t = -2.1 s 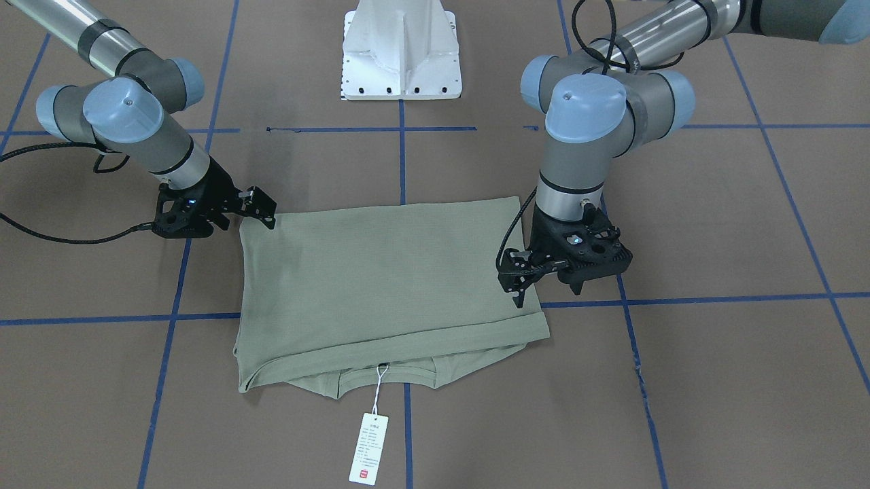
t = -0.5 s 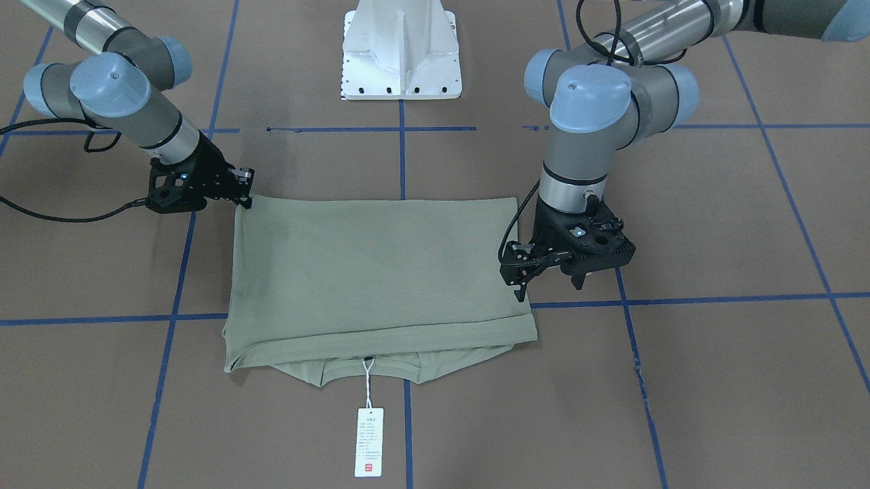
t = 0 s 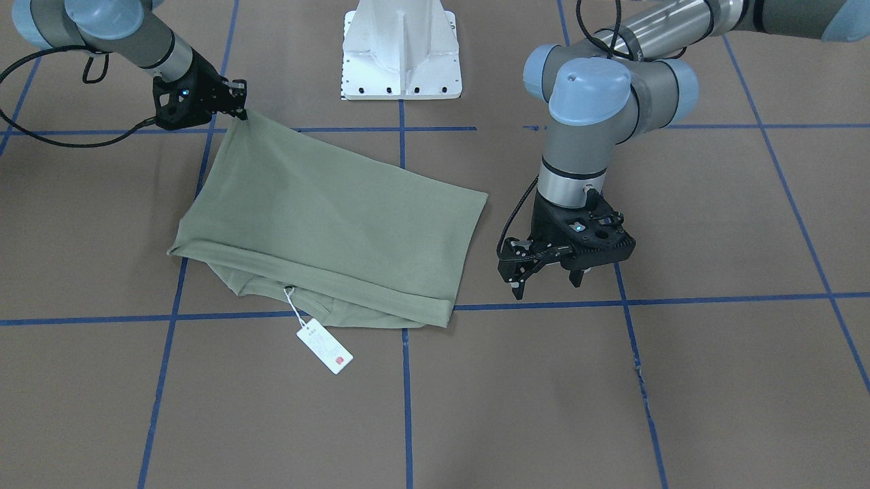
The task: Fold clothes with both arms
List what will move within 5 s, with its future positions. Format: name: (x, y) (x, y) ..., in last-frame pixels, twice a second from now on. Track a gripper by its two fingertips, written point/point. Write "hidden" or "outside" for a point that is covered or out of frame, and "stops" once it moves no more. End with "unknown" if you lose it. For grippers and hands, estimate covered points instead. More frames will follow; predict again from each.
green shirt with tag: (330, 234) (321, 218) (312, 202) (303, 186) (303, 186) (303, 186) (303, 186) (314, 196) (339, 219) (365, 243) (381, 262)
robot's left gripper: (571, 285)/(519, 296) (568, 281)/(515, 291) (530, 245)/(480, 251) (476, 184)/(434, 191) (462, 167)/(426, 177) (457, 171)/(429, 180) (447, 177)/(439, 180) (454, 192)/(452, 192) (488, 237)/(486, 237) (505, 305)/(503, 305) (485, 366)/(482, 367)
robot's right gripper: (244, 116)/(243, 116) (253, 54)/(246, 55) (266, 62)/(233, 72) (249, 101)/(211, 113) (243, 108)/(204, 120) (242, 110)/(203, 122) (241, 111)/(203, 122) (240, 112)/(202, 123) (236, 114)/(197, 125) stops

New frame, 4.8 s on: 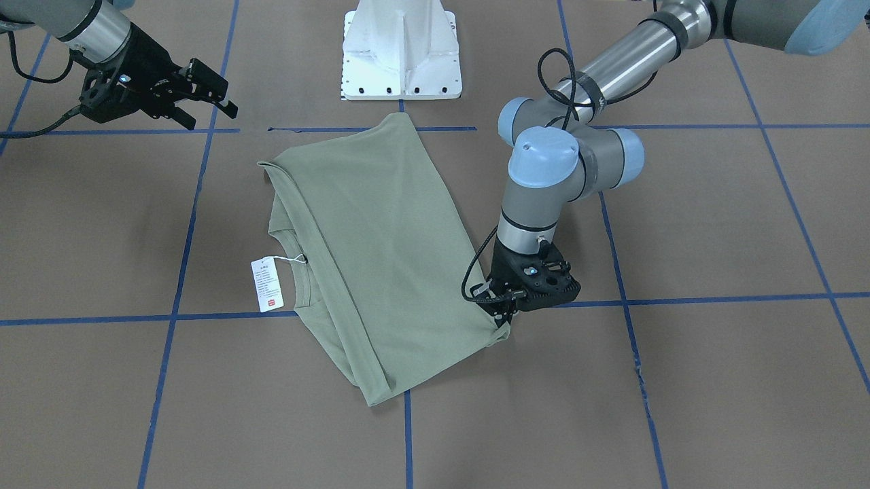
green shirt with tag: (381, 257) (382, 270) (383, 282) (383, 292) stops
robot's left gripper: (497, 345)/(495, 345) (464, 390)/(462, 391) (473, 403)/(446, 405) (518, 398)/(466, 403) (546, 348)/(495, 352) (554, 295)/(502, 298) (549, 274)/(497, 275) stops
robot's right gripper: (235, 117)/(196, 128) (232, 124)/(193, 133) (229, 126)/(191, 135) (236, 139)/(196, 149) (263, 164)/(219, 173) (328, 174)/(280, 182) (343, 174)/(298, 187) (343, 167)/(304, 180) (334, 168)/(307, 177) (326, 172)/(313, 177) (325, 173)/(314, 177)

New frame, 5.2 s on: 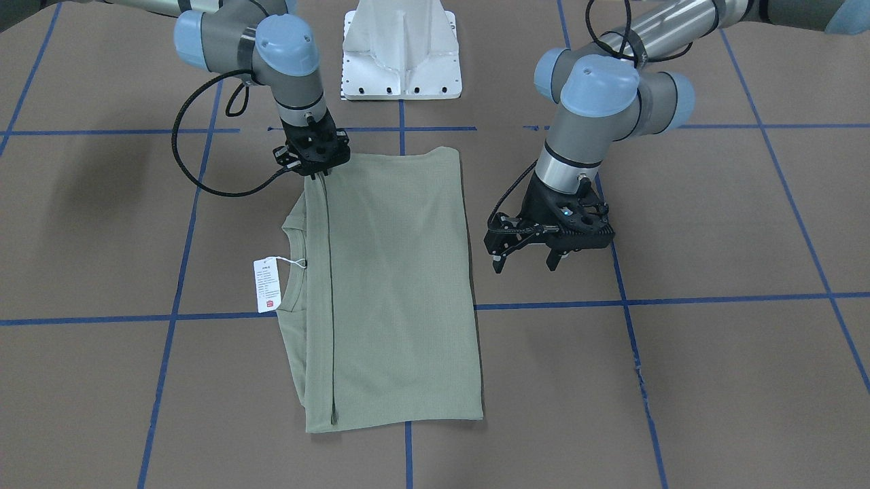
robot's right gripper: (324, 173)/(313, 177) (317, 175)/(314, 176) (310, 177)/(310, 177) (289, 177)/(289, 177) (273, 174)/(270, 175) (291, 178)/(259, 186) (317, 217)/(268, 229) (315, 270)/(267, 284) (314, 281)/(266, 296) (310, 285)/(261, 300) (298, 292)/(249, 308)

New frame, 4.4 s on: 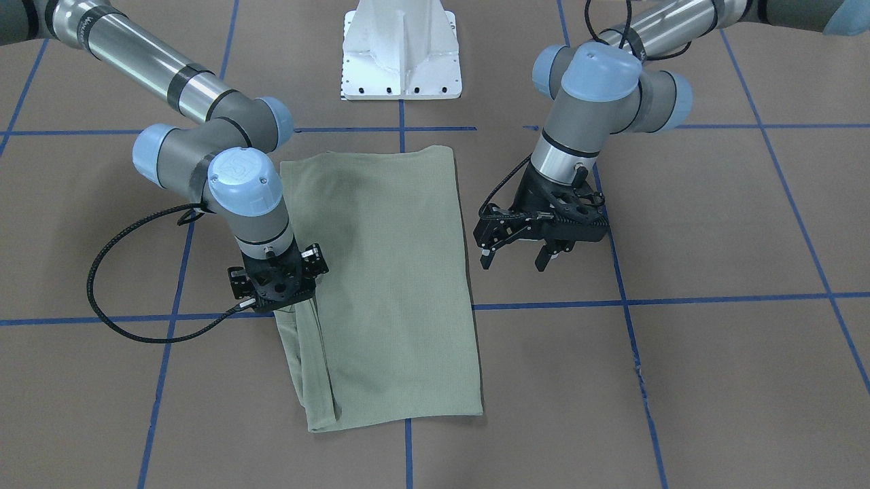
robot's left gripper: (536, 269)/(485, 266) (535, 270)/(484, 267) (532, 269)/(482, 266) (533, 270)/(482, 267) (534, 270)/(484, 267) (534, 270)/(484, 267) (533, 271)/(483, 267) (533, 271)/(483, 268) (529, 269)/(480, 265) (498, 237)/(454, 235) (469, 183)/(431, 185)
robot's right gripper: (311, 284)/(262, 300) (303, 290)/(254, 305) (275, 304)/(224, 320) (278, 314)/(226, 332) (310, 335)/(258, 354) (311, 343)/(259, 361) (305, 346)/(254, 364) (275, 366)/(221, 382) (277, 367)/(221, 384) (279, 330)/(224, 348) (281, 258)/(230, 273)

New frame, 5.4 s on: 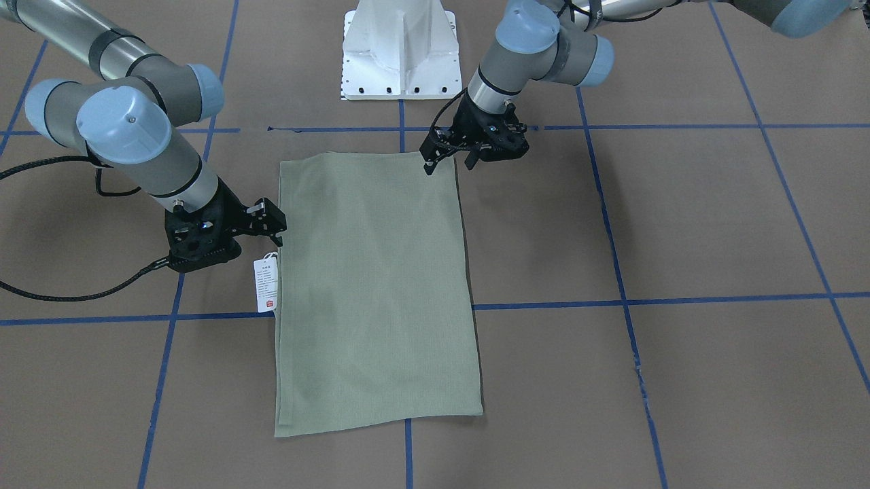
robot's left gripper: (467, 163)/(429, 169) (465, 157)/(429, 165) (459, 158)/(428, 165) (454, 159)/(430, 165) (450, 159)/(428, 164) (443, 160)/(430, 163) (434, 156)/(432, 157) (430, 151)/(427, 151) stops
robot's right gripper: (277, 238)/(227, 252) (277, 235)/(229, 249) (279, 234)/(230, 248) (279, 234)/(230, 248) (279, 234)/(230, 248) (279, 234)/(230, 248) (286, 226)/(238, 237) (327, 191)/(283, 192) (332, 166)/(296, 153) (323, 167)/(291, 148) (323, 165)/(292, 145)

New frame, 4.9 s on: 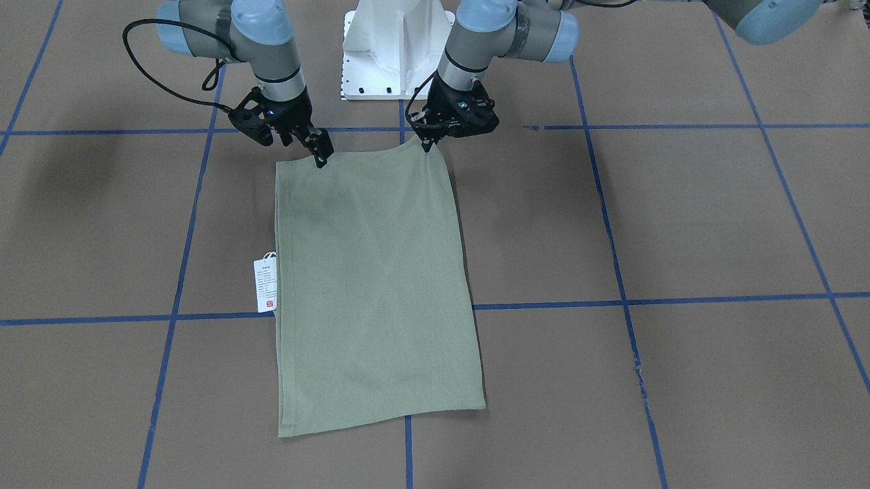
green shirt with tag: (374, 289) (374, 289) (374, 288) (374, 287) (374, 287) (374, 287) (374, 286) (375, 285) (380, 256) (384, 222) (389, 200)
robot's left gripper: (429, 150)/(426, 150) (429, 150)/(426, 150) (429, 150)/(426, 150) (429, 149)/(426, 149) (428, 148)/(426, 149) (429, 148)/(426, 149) (429, 148)/(426, 148) (429, 148)/(426, 148) (434, 139)/(431, 140) (440, 97)/(438, 97) (444, 67)/(442, 67)
robot's right gripper: (322, 165)/(291, 145) (335, 163)/(303, 142) (334, 169)/(302, 148) (332, 171)/(300, 150) (331, 171)/(300, 150) (328, 169)/(306, 154) (326, 165)/(315, 158) (328, 162)/(327, 161) (335, 147)/(334, 146) (352, 99)/(350, 98) (349, 78)/(348, 77)

